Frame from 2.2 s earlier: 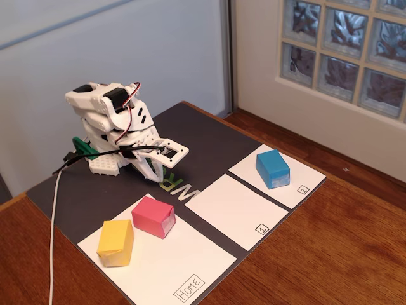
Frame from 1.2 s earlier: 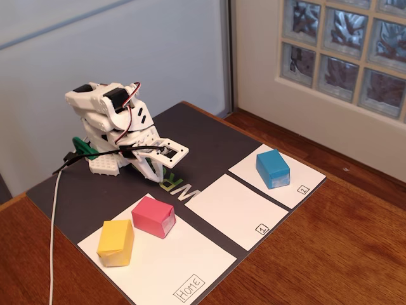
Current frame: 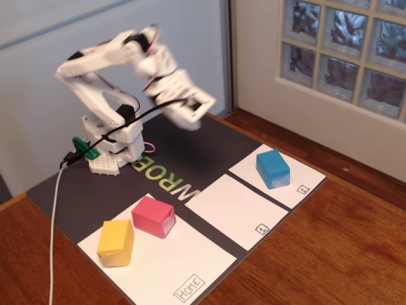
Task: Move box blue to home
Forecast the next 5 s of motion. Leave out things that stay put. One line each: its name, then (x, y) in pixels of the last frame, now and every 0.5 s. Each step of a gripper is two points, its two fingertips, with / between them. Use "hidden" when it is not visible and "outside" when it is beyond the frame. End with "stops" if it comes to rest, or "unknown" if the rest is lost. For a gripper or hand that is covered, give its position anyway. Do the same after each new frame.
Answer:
gripper: (197, 129)/(197, 129) (245, 109)/(245, 109) (261, 122)/(261, 122) (281, 136)/(279, 136) (294, 134)/(288, 138) (289, 138)/(271, 149) (283, 151)/(257, 164) (288, 148)/(263, 163) (286, 158)/(261, 172) (284, 166)/(260, 179) (287, 166)/(271, 176)

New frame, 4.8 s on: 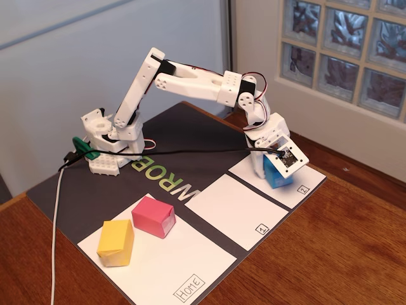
blue box: (277, 169) (278, 169) (279, 166) (276, 157) (261, 163) (237, 180) (213, 197) (188, 218) (167, 238) (162, 248) (156, 258)
gripper: (286, 166)/(265, 178) (288, 166)/(272, 175) (290, 159)/(274, 169) (288, 152)/(272, 163) (276, 152)/(260, 165) (251, 171)/(232, 184) (226, 195)/(206, 207) (196, 222)/(173, 230) (182, 243)/(160, 244) (171, 262)/(150, 260) (171, 267)/(151, 265)

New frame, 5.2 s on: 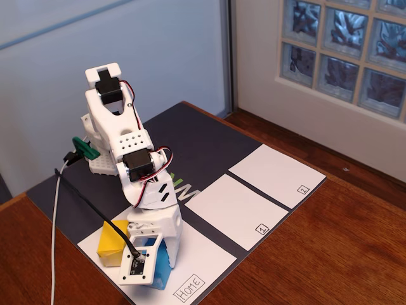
gripper: (171, 268)/(151, 266) (172, 268)/(148, 267) (173, 267)/(146, 268) (172, 266)/(134, 267) (172, 264)/(126, 266) (174, 262)/(125, 265) (177, 251)/(127, 257) (174, 232)/(122, 244) (188, 204)/(150, 217) (195, 175)/(192, 177) (188, 163)/(188, 163)

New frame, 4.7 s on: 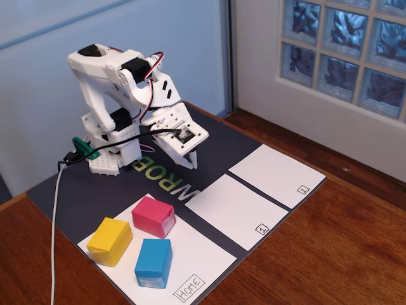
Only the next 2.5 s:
gripper: (195, 169)/(195, 169) (183, 162)/(183, 162) (172, 175)/(172, 175) (166, 182)/(166, 182) (157, 179)/(157, 179) (156, 178)/(156, 179)

